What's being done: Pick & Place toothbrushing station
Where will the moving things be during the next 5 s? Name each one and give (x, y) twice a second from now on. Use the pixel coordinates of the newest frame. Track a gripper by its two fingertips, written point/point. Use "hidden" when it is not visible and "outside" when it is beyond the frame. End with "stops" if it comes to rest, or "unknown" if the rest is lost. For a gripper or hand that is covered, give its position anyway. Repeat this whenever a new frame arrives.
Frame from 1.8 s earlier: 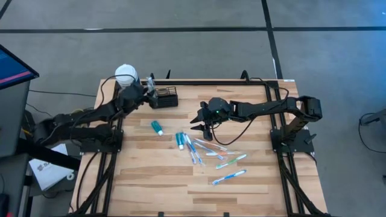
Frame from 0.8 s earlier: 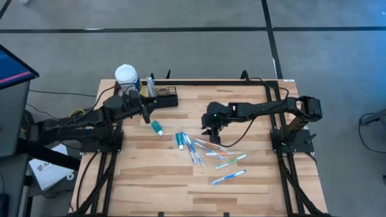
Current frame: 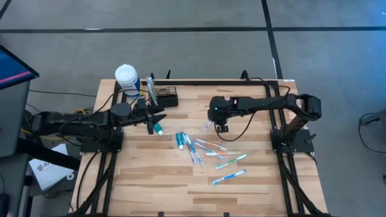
robot's right gripper: (213, 119)/(213, 114) (215, 116)/(214, 111) (214, 116)/(213, 111) (216, 118)/(214, 113) (212, 117)/(211, 113) (211, 120)/(209, 115) (210, 120)/(208, 116) (210, 121)/(208, 118) (209, 122)/(208, 118) stops

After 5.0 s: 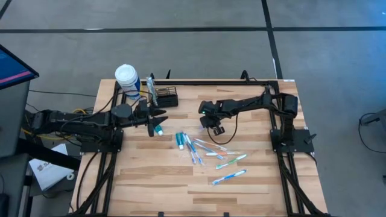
white and lilac toothbrush: (210, 121) (207, 122) (203, 120) (196, 112) (192, 110) (193, 112) stops
robot's left gripper: (166, 111)/(168, 117) (166, 112)/(168, 117) (167, 112)/(168, 117) (167, 112)/(168, 117) (167, 113)/(168, 119) (167, 115)/(168, 120) (174, 114)/(175, 121) (183, 112)/(184, 118) (186, 109)/(188, 118) (194, 108)/(196, 118) (194, 107)/(196, 116)
robot's right gripper: (209, 124)/(208, 121) (206, 122)/(206, 122) (202, 121)/(202, 121) (197, 110)/(197, 110) (196, 112)/(196, 112) (201, 111)/(201, 111) (193, 117)/(193, 117) stops

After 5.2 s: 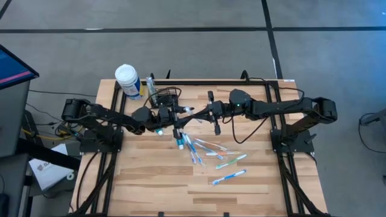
white and lilac toothbrush: (194, 115) (194, 115) (186, 114) (171, 107) (160, 101) (152, 96) (149, 91) (147, 86) (147, 81) (150, 82) (151, 83)
robot's left gripper: (194, 109)/(195, 115) (195, 114)/(195, 115) (187, 113)/(187, 114) (173, 105)/(173, 106) (163, 98)/(163, 98) (152, 91)/(153, 91) (148, 85)/(149, 85) (146, 80)/(146, 80) (148, 77)/(148, 77) (152, 77)/(153, 78) (152, 79)/(152, 79)
robot's right gripper: (193, 117)/(193, 116) (194, 117)/(193, 114) (195, 119)/(194, 112) (195, 121)/(194, 113) (196, 122)/(195, 115) (196, 122)/(195, 116) (196, 123)/(195, 116) stops

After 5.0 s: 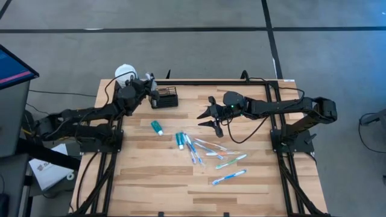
robot's left gripper: (152, 79)/(152, 79) (149, 84)/(149, 84) (148, 85)/(149, 86) (148, 86)/(151, 87) (144, 82)/(150, 84) (148, 82)/(152, 85) (161, 101)/(163, 106) (169, 120)/(169, 125) (181, 134)/(180, 139) (183, 145)/(180, 148) (182, 145)/(179, 147)
robot's right gripper: (198, 125)/(197, 119) (198, 124)/(197, 119) (198, 124)/(197, 119) (198, 124)/(197, 119) (198, 124)/(197, 119) (200, 129)/(199, 124) (197, 139)/(196, 134) (196, 135)/(195, 130) (206, 125)/(206, 120) (208, 123)/(208, 118) (209, 123)/(209, 119)

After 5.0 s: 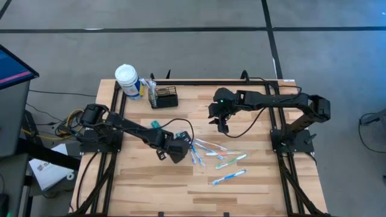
teal toothpaste tube: (180, 141) (180, 141) (180, 141) (179, 140) hidden hidden hidden (168, 145) hidden hidden (141, 154)

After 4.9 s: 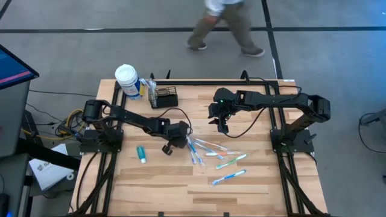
robot's left gripper: (183, 141)/(183, 142) (173, 144)/(173, 145) (154, 148)/(154, 148) (146, 157)/(146, 157) (139, 160)/(139, 160) (144, 157)/(142, 159) stops

